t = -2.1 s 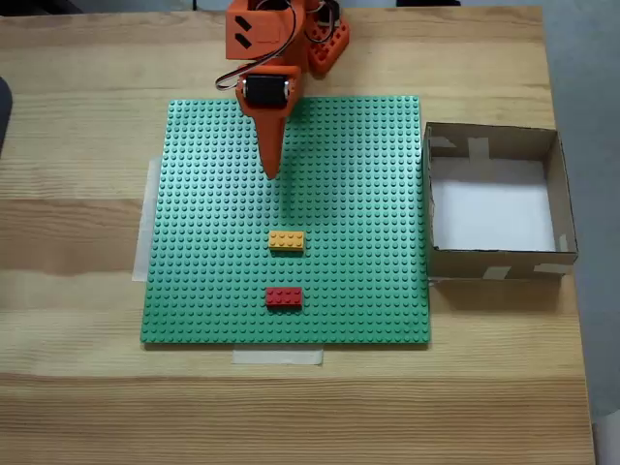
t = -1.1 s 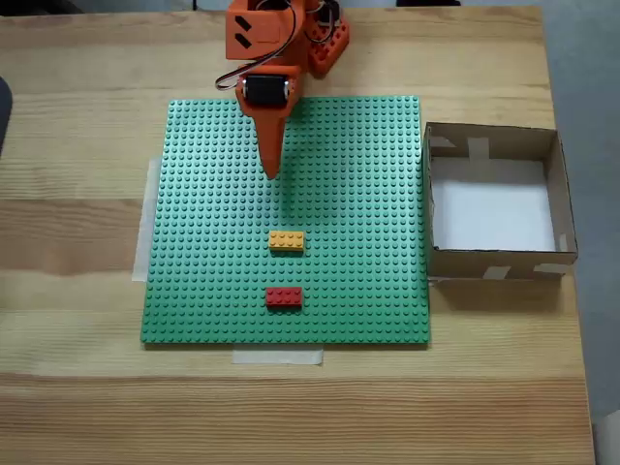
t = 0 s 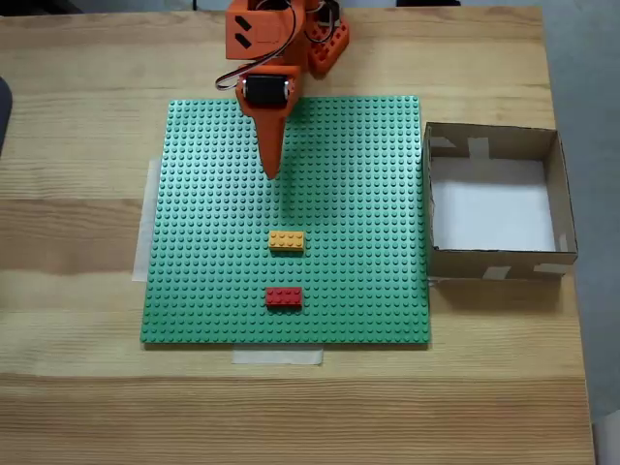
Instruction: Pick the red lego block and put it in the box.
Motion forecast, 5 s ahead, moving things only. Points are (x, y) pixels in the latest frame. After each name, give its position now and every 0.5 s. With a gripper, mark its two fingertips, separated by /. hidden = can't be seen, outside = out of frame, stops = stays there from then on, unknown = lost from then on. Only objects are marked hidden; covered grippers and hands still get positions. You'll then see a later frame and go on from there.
gripper: (272, 183)/(272, 183) (272, 183)/(272, 183) (272, 183)/(272, 183) (275, 176)/(275, 176) (279, 169)/(279, 169) (277, 175)/(276, 178) (278, 198)/(275, 206) (281, 228)/(277, 245) (287, 246)/(285, 273) (273, 261)/(272, 286) (286, 269)/(285, 294)

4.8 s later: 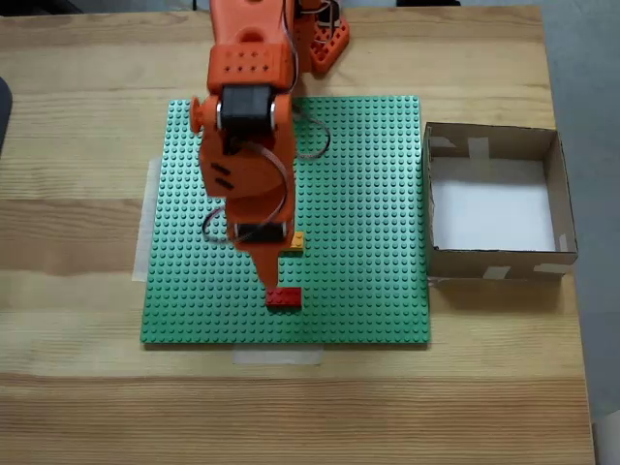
red lego block: (284, 297) (284, 297) (284, 297) (284, 297) (284, 297) (284, 295) (285, 292) (280, 280) (274, 264) (316, 233) (383, 188)
gripper: (277, 261)/(275, 286) (284, 278)/(283, 303) (284, 286)/(285, 313) (282, 290)/(284, 319) (287, 292)/(288, 321) (284, 295)/(285, 314) (283, 295)/(284, 308) (272, 287)/(273, 300) (272, 268)/(272, 280) (310, 237)/(313, 247) (376, 192)/(382, 200)

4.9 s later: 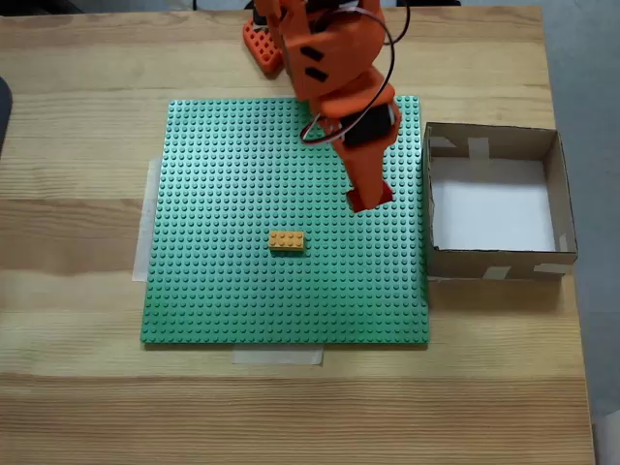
red lego block: (369, 197) (441, 155) (480, 146) (500, 157) (506, 181) (501, 189) (497, 198) (497, 208) (501, 214) stops
gripper: (366, 199)/(371, 208) (433, 162)/(441, 169) (483, 135)/(494, 141) (502, 153)/(513, 159) (507, 181)/(518, 189) (505, 197)/(515, 205) (497, 205)/(507, 213) (498, 210)/(510, 219) (501, 210)/(520, 224) (527, 196)/(532, 199) (495, 172)/(495, 172)

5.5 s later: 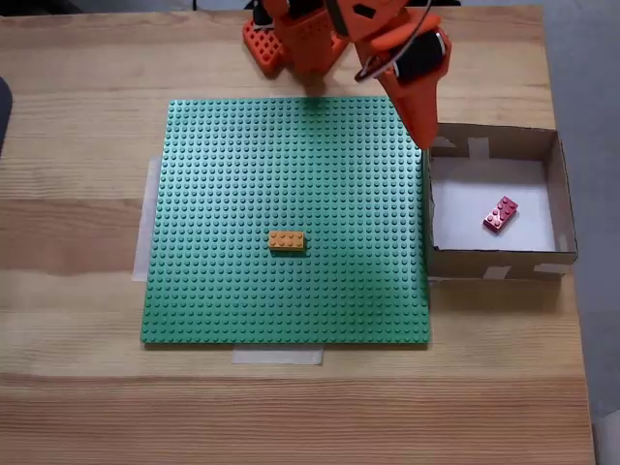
gripper: (436, 151)/(436, 151) (359, 151)/(359, 151) (304, 155)/(304, 155) (297, 156)/(297, 156) (293, 167)/(293, 167) (290, 172)/(290, 172) stops

